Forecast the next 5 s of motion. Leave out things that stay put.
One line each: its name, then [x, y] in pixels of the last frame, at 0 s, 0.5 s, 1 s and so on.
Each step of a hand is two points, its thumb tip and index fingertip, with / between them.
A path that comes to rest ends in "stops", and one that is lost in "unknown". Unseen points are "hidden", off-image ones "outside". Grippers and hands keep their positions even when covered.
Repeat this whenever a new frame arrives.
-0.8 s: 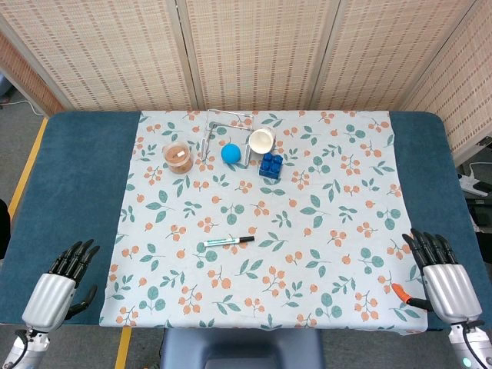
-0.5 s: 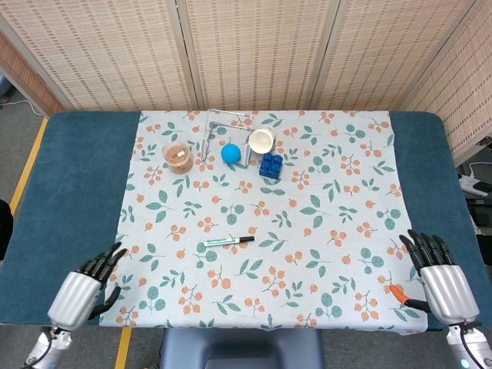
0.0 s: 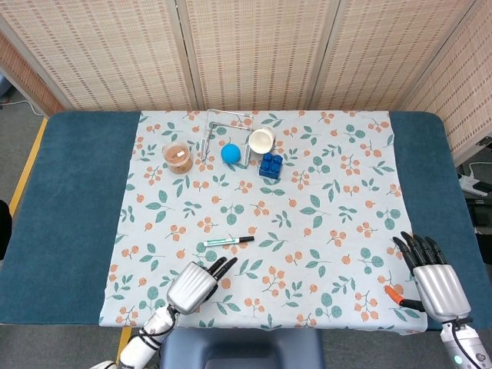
white and green marker body: [225, 241] [225, 241] [225, 241] [225, 241] [224, 243] [222, 242] [231, 244] [233, 251] [229, 254] [227, 256] [229, 260]
black marker cap: [247, 239] [247, 239] [247, 239] [247, 239] [246, 241] [244, 240] [253, 243] [256, 251] [252, 254] [251, 257] [254, 261]
left robot hand: [217, 286]/[236, 258] [226, 254]/[241, 241] [222, 250]/[233, 236] [218, 246]/[225, 234] [218, 246]/[223, 237] [218, 245]/[222, 236] [223, 247]/[228, 239] [224, 254]/[230, 246] [221, 257]/[225, 249] [219, 259]/[224, 251] [221, 263]/[227, 256]
right robot hand: [386, 288]/[394, 238] [387, 284]/[394, 236] [386, 285]/[394, 236] [386, 285]/[394, 236] [385, 285]/[393, 237] [385, 285]/[392, 237] [363, 286]/[364, 238] [303, 282]/[296, 252] [268, 274]/[261, 254] [266, 264]/[261, 248] [262, 267]/[258, 252]

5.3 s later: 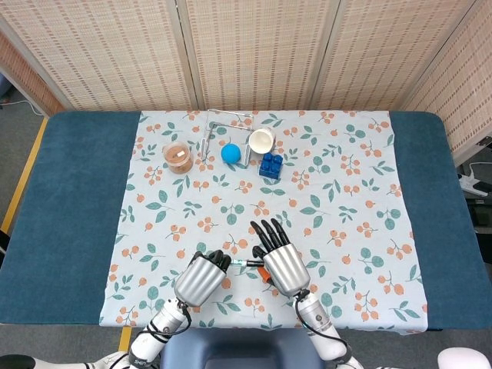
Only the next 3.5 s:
white and green marker body: [231, 262] [231, 262] [234, 262] [233, 261] [230, 254] [201, 245] stops
black marker cap: [255, 264] [255, 264] [258, 263] [258, 261] [268, 254] [288, 261] hidden [293, 256]
left robot hand: [223, 265]/[228, 258] [223, 265]/[228, 258] [226, 266]/[231, 258] [224, 264]/[230, 256] [220, 258]/[224, 250] [192, 248]/[197, 239] [190, 251]/[195, 241] [190, 253]/[200, 238]
right robot hand: [260, 268]/[255, 254] [256, 269]/[254, 258] [258, 268]/[256, 257] [258, 265]/[258, 254] [269, 257]/[270, 248] [289, 264]/[290, 255] [282, 260]/[277, 243] [291, 257]/[283, 227]

